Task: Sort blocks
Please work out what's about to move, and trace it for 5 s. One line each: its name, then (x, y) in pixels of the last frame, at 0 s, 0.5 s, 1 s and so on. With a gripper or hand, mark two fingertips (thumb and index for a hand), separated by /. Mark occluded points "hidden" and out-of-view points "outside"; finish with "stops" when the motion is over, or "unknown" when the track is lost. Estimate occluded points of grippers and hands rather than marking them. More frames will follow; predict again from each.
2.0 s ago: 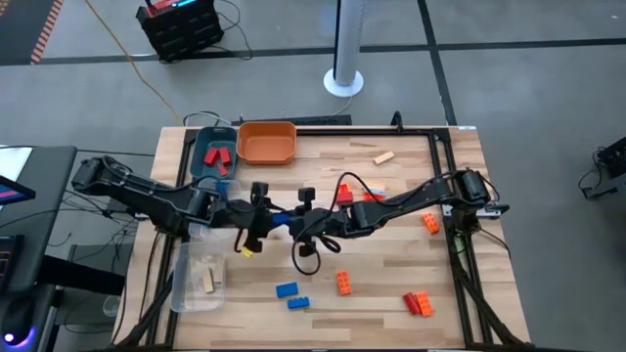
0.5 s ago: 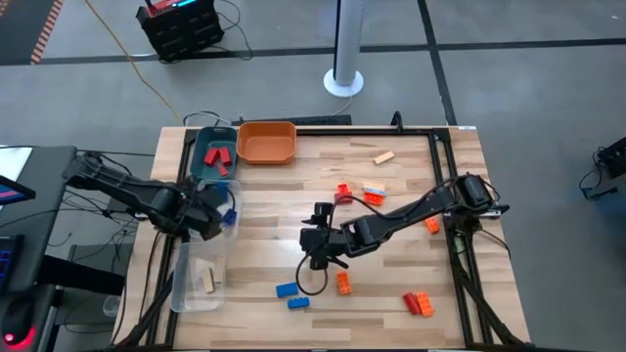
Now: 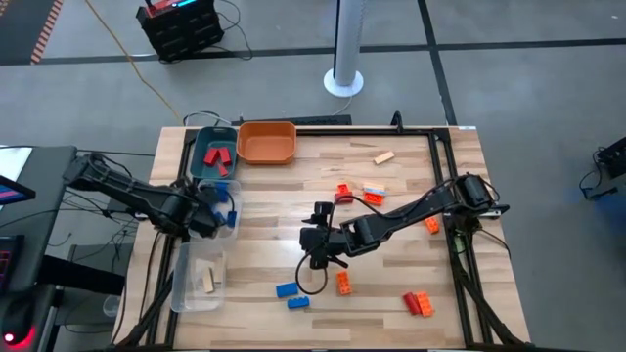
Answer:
red block: (343, 198) (343, 198) hidden hidden hidden hidden hidden (294, 211) (293, 220) (292, 226) (291, 227)
robot's left gripper: (199, 196)/(208, 210) (239, 187)/(246, 203) (265, 169)/(273, 185) (256, 172)/(264, 188) (246, 172)/(253, 188) (246, 172)/(253, 188) (250, 182)/(254, 199) (262, 197)/(262, 215) (284, 208)/(282, 223) (293, 220)/(289, 232) (295, 226)/(293, 231)
robot's right gripper: (302, 236)/(303, 221) (302, 232)/(304, 216) (334, 195)/(338, 181) (349, 189)/(352, 175) (345, 204)/(345, 190) (344, 208)/(345, 195) (347, 209)/(347, 203) (306, 214)/(306, 206) (298, 230)/(298, 222) (298, 236)/(298, 229) (296, 235)/(296, 228)

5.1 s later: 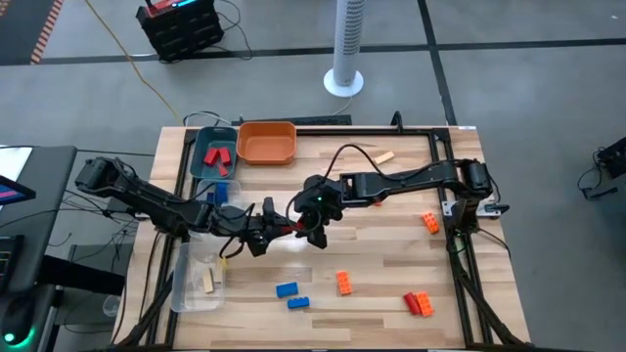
red block: (291, 227) (291, 209) (247, 166) (219, 154) hidden hidden hidden hidden hidden hidden (211, 168)
robot's left gripper: (295, 225)/(293, 231) (291, 207)/(290, 213) (240, 156)/(245, 162) (211, 160)/(219, 164) (225, 160)/(234, 167) (247, 166)/(254, 175) (250, 170)/(256, 180) (249, 171)/(255, 181) (248, 173)/(253, 183) (247, 175)/(253, 185) (259, 188)/(261, 200)
robot's right gripper: (295, 235)/(295, 226) (311, 223)/(313, 209) (327, 219)/(332, 203) (347, 226)/(352, 210) (349, 222)/(354, 206) (339, 196)/(346, 182) (338, 182)/(349, 173) (337, 190)/(348, 182) (342, 197)/(352, 189) (341, 194)/(345, 189) (312, 198)/(315, 192)

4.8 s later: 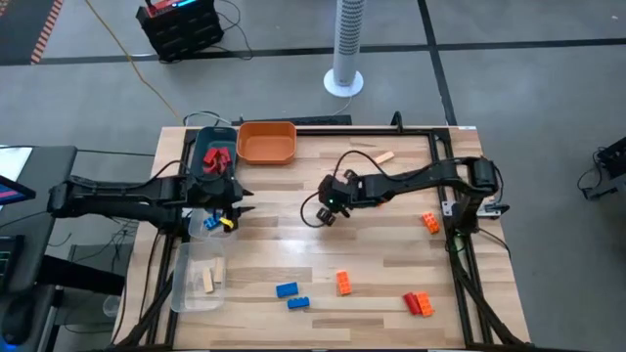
small orange brick: hidden (306, 177) (304, 150) (291, 143) (280, 138) (278, 144) (277, 150) stops
human hand: outside outside outside outside (309, 346)/(304, 330) (309, 342)/(305, 325) (320, 343)/(324, 326) (330, 343)/(339, 327) outside outside outside
robot's left gripper: (254, 195)/(255, 207) (262, 182)/(264, 194) (257, 156)/(264, 168) (245, 135)/(254, 145) (240, 135)/(249, 144) (233, 120)/(244, 129) (236, 122)/(247, 130) (238, 129)/(247, 139) (239, 130)/(247, 139) (246, 139)/(254, 149) (250, 140)/(256, 152)
robot's right gripper: (324, 200)/(328, 194) (306, 181)/(309, 174) (302, 156)/(304, 150) (289, 144)/(290, 137) (278, 141)/(279, 135) (277, 143)/(279, 130) (283, 143)/(286, 131) (309, 145)/(313, 134) (325, 116)/(332, 103) (331, 144)/(338, 131) (367, 160)/(372, 148)

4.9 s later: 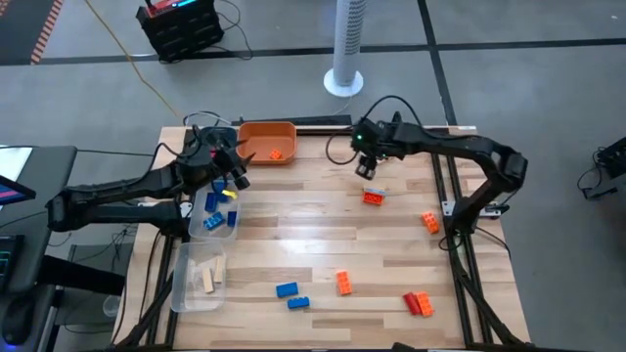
plain wooden block: hidden hidden hidden hidden hidden hidden (300, 169) (290, 168) (280, 168) (279, 172) (276, 179)
robot's left gripper: (249, 141)/(255, 152) (251, 141)/(257, 153) (249, 146)/(255, 158) (249, 147)/(255, 158) (249, 147)/(255, 158) (259, 154)/(262, 167) (276, 157)/(280, 169) (289, 166)/(290, 178) (294, 167)/(295, 181) (293, 163)/(295, 177) (293, 168)/(294, 175)
robot's right gripper: (362, 159)/(368, 147) (381, 161)/(384, 150) (384, 163)/(386, 154) (382, 168)/(382, 157) (382, 169)/(382, 163) (354, 162)/(355, 160) (309, 169)/(309, 167) (287, 173)/(287, 170) (281, 173)/(281, 170) (280, 178)/(281, 175) (283, 184)/(283, 172)

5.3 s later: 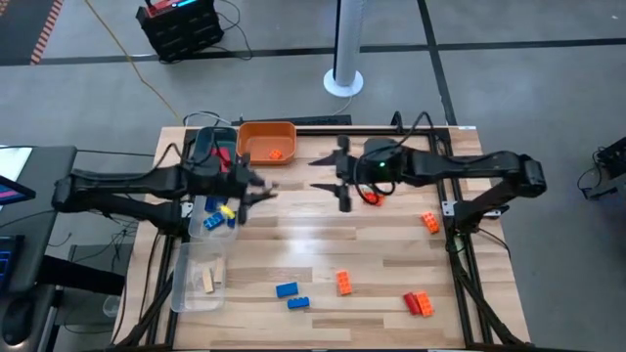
plain wooden block: (273, 187) (242, 224) hidden hidden hidden hidden hidden hidden hidden hidden (202, 266)
blue toy brick: (298, 303) (298, 303) (298, 303) (298, 303) (298, 303) (298, 303) (298, 303) (298, 303) (298, 298) (298, 277) (288, 253)
robot's left gripper: (279, 186)/(279, 193) (226, 255)/(223, 260) (205, 264)/(205, 271) (190, 264)/(190, 272) (178, 265)/(177, 278) (221, 249)/(219, 261) (242, 245)/(241, 257) (243, 243)/(242, 256) (243, 244)/(242, 257) (260, 254)/(259, 266) (271, 241)/(270, 260)
robot's right gripper: (310, 186)/(310, 167) (330, 211)/(332, 196) (330, 208)/(334, 192) (331, 214)/(334, 198) (330, 234)/(333, 217) (306, 285)/(307, 267) (301, 315)/(300, 297) (303, 310)/(303, 293) (305, 302)/(305, 296) (305, 276)/(306, 270) (295, 255)/(297, 250)

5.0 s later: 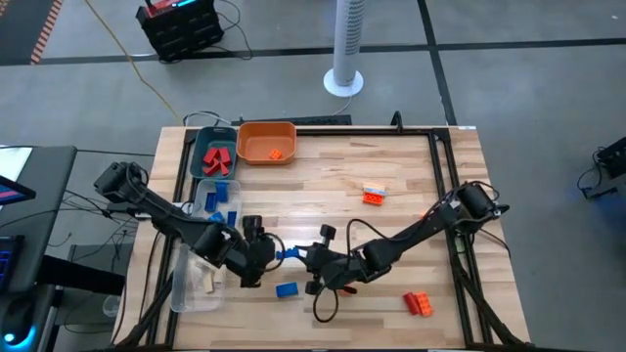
blue toy brick: (288, 253) (281, 248) (265, 237) hidden hidden hidden hidden (212, 229) hidden hidden hidden
blue toy brick: (287, 289) (287, 289) (287, 289) (287, 289) (287, 289) (287, 289) (285, 287) (283, 286) (281, 236) (281, 227) (281, 227)
robot's left gripper: (271, 241)/(270, 260) (282, 243)/(280, 262) (273, 239)/(273, 245) (216, 206)/(217, 211) (206, 202)/(209, 216) (211, 205)/(214, 222) (216, 206)/(219, 224) (215, 208)/(218, 226) (231, 222)/(231, 240) stops
robot's right gripper: (295, 255)/(297, 250) (288, 248)/(289, 243) (289, 256)/(292, 245) (307, 263)/(312, 245) (299, 285)/(301, 267) (288, 301)/(287, 284) (290, 300)/(289, 283) (289, 295)/(289, 282) (289, 287)/(289, 280) (280, 257)/(282, 244) (270, 239)/(277, 219)

